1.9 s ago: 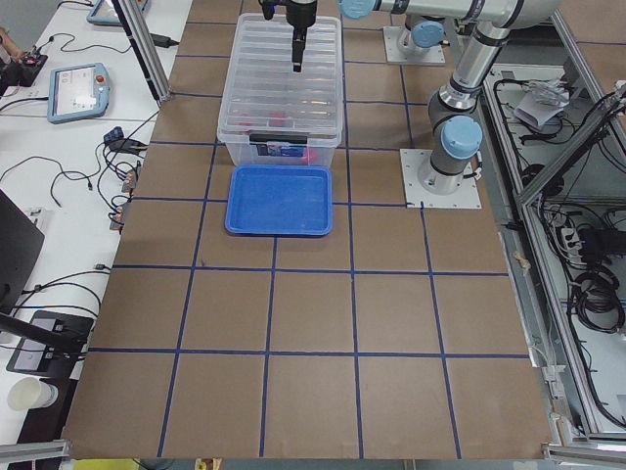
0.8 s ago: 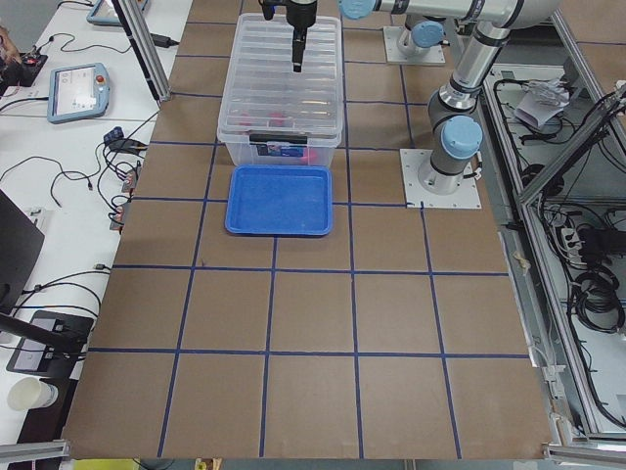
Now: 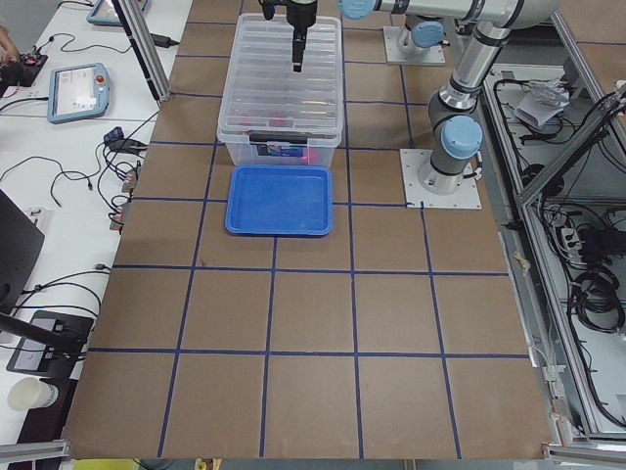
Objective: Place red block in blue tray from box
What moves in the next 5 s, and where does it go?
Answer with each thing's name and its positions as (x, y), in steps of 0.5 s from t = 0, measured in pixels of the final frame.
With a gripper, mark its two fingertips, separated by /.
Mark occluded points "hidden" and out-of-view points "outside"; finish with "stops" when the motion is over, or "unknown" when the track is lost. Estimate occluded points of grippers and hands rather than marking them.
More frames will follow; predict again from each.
clear plastic box lid: (284, 72) (284, 72) (284, 72) (284, 70) (285, 68) (285, 60) (286, 51) (287, 43) (288, 38) (288, 32) (289, 30)
robot's left gripper: (297, 73)/(300, 53) (297, 73)/(300, 53) (297, 73)/(300, 53) (297, 73)/(300, 53) (297, 73)/(300, 53) (297, 73)/(300, 53) (298, 73)/(300, 53) (293, 75)/(295, 56) (294, 92)/(296, 72) (290, 118)/(292, 99) (289, 131)/(291, 112)
robot's right gripper: (300, 4)/outside (292, 18)/(295, 5) (290, 23)/(293, 9) (290, 24)/(293, 11) (290, 23)/(292, 9) (289, 16)/(292, 1) (289, 10)/outside (290, 2)/outside outside stops

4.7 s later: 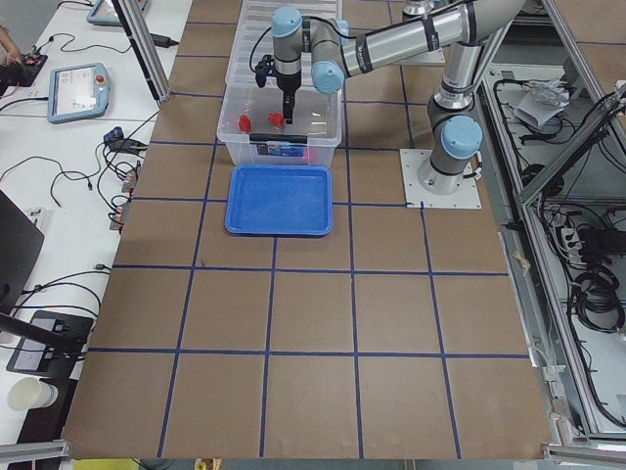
red block: hidden hidden hidden hidden hidden hidden hidden hidden (268, 116) (272, 155) (278, 181)
robot's left gripper: (290, 124)/(292, 105) (289, 135)/(291, 116) (289, 141)/(291, 123) (287, 145)/(288, 127) (284, 150)/(284, 132) (288, 154)/(288, 141) (287, 148)/(286, 141) (280, 118)/(280, 111) (272, 122)/(272, 114) (277, 171)/(276, 162) (280, 201)/(280, 192)

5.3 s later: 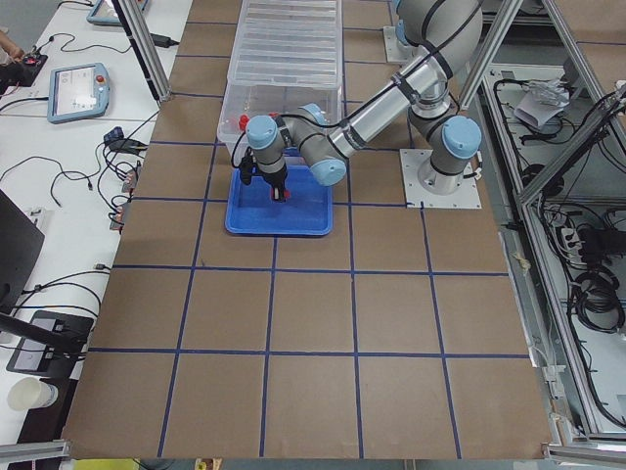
clear plastic box lid: (289, 28) (289, 28) (288, 31) (287, 40) (286, 49) (285, 58) (284, 68) (284, 72) stops
robot's left gripper: (283, 202)/(283, 193) (277, 200)/(278, 182) (274, 166)/(275, 143) (282, 95)/(283, 75) (296, 60)/(296, 41) (292, 58)/(292, 39) (284, 71)/(285, 53) (281, 79)/(282, 60) stops
robot's right gripper: outside outside outside outside (294, 7)/outside (293, 14)/outside (293, 18)/(291, 4) (292, 13)/outside (301, 1)/outside outside outside

